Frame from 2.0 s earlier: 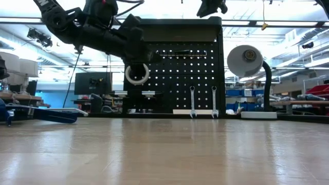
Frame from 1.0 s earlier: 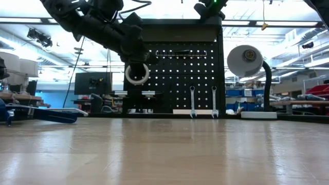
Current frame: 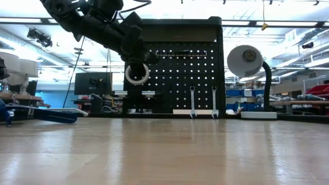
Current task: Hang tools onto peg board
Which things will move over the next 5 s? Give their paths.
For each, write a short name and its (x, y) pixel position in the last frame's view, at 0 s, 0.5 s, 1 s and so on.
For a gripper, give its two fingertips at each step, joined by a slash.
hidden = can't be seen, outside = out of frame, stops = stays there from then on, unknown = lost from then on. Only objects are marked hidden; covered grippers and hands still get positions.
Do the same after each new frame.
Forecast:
clear safety glasses: hidden hidden hidden (216, 46) (227, 74) (237, 103) (245, 115) stops
robot's left gripper: (157, 61)/(159, 61) (158, 58)/(159, 57) (159, 56)/(160, 55) (159, 56)/(160, 55) (159, 56)/(160, 55) (159, 56)/(160, 55) (158, 57)/(160, 56) (159, 56)/(160, 55) (161, 51)/(163, 49) (162, 48)/(163, 47) (159, 52)/(161, 51)
robot's right gripper: outside outside (215, 3)/(215, 3) (224, 38)/(224, 39) (237, 89)/(237, 89) (238, 102)/(239, 103) (239, 90)/(244, 93) (215, 48)/(220, 54) (196, 41)/(204, 42) (191, 47)/(196, 43) (187, 52)/(191, 41)

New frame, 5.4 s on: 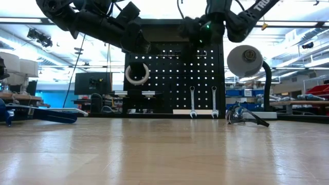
robot's right gripper: (183, 48)/(189, 39) (176, 43)/(185, 36) (178, 50)/(187, 44) (177, 52)/(187, 46) (178, 53)/(187, 48) (175, 53)/(185, 48) (174, 50)/(183, 44) (177, 50)/(188, 46) (177, 50)/(188, 48) (176, 52)/(186, 51) (174, 51)/(184, 50)

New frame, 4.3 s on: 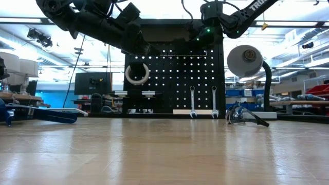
small black rectangular case: (179, 51) (179, 51) (178, 50) (148, 91) (119, 120) (113, 120) stops
robot's left gripper: (158, 54)/(160, 53) (158, 54)/(160, 53) (158, 54)/(160, 53) (158, 54)/(160, 54) (156, 56)/(158, 57) (157, 64)/(159, 65) (153, 71)/(155, 72) (138, 64)/(141, 65) (132, 69)/(136, 68) (133, 70)/(138, 69) (128, 75)/(134, 74)
robot's right gripper: (177, 51)/(187, 50) (175, 52)/(185, 51) (173, 48)/(182, 47) (170, 46)/(177, 45) (171, 37)/(178, 37) (186, 64)/(193, 66) (182, 63)/(187, 70) (181, 64)/(186, 71) (177, 55)/(180, 60) (183, 56)/(186, 56) (190, 66)/(192, 64)

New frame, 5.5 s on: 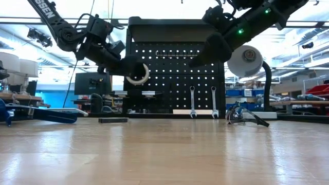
black and silver spirit level: (134, 95) (134, 95) (134, 95) (134, 94) (134, 94) (134, 94) (134, 94) (134, 93) (137, 88) (142, 82) (155, 63)
robot's left gripper: (131, 74)/(136, 74) (130, 76)/(135, 77) (113, 84)/(114, 90) (115, 90)/(115, 97) (115, 94)/(114, 102) (117, 90)/(116, 98) (117, 89)/(117, 96) (119, 92)/(119, 94) (119, 87)/(119, 89) (121, 84)/(121, 86) (134, 70)/(134, 72)
robot's right gripper: (191, 65)/(193, 64) (192, 68)/(194, 66) (192, 67)/(194, 66) (191, 66)/(193, 65) (191, 66)/(193, 65) (190, 69)/(193, 68) (189, 68)/(192, 68) (189, 68)/(192, 68) (189, 68)/(192, 68) (189, 68)/(192, 68) (192, 71)/(195, 71)

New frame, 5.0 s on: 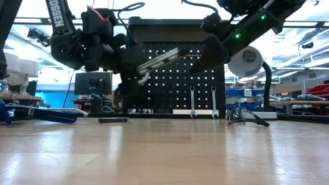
black and silver spirit level: (156, 62) (178, 62) (176, 65) (173, 83) (177, 103) (187, 120) stops
robot's left gripper: (136, 70)/(137, 72) (159, 78)/(160, 81) (155, 80)/(155, 83) (151, 85)/(151, 88) (153, 82)/(151, 91) (140, 65)/(142, 76) (123, 70)/(129, 72) (125, 77)/(131, 76) (123, 79)/(129, 76) (125, 80)/(130, 73) (130, 74)/(135, 69)
robot's right gripper: (191, 71)/(195, 71) (196, 67)/(199, 68) (209, 57)/(212, 59) (239, 69)/(241, 69) (238, 68)/(240, 68) (235, 66)/(237, 67) (211, 50)/(214, 50) (207, 51)/(209, 51) (205, 59)/(207, 57) (205, 68)/(207, 65) (203, 67)/(205, 64)

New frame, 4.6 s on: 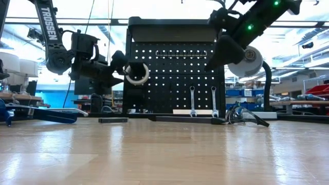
white tape roll: (137, 73) (137, 73) (137, 73) (137, 73) (137, 73) (138, 73) (138, 72) (137, 67) (137, 65) (137, 63) (137, 61)
robot's left gripper: (124, 80)/(129, 74) (130, 76)/(135, 71) (128, 77)/(133, 73) (126, 80)/(132, 78) (124, 77)/(131, 75) (128, 73)/(131, 72) (129, 72)/(129, 72) (127, 66)/(128, 66) (127, 65)/(127, 65) (127, 61)/(127, 61) (126, 59)/(127, 59)
robot's right gripper: (206, 70)/(208, 66) (203, 67)/(205, 64) (202, 67)/(205, 64) stops

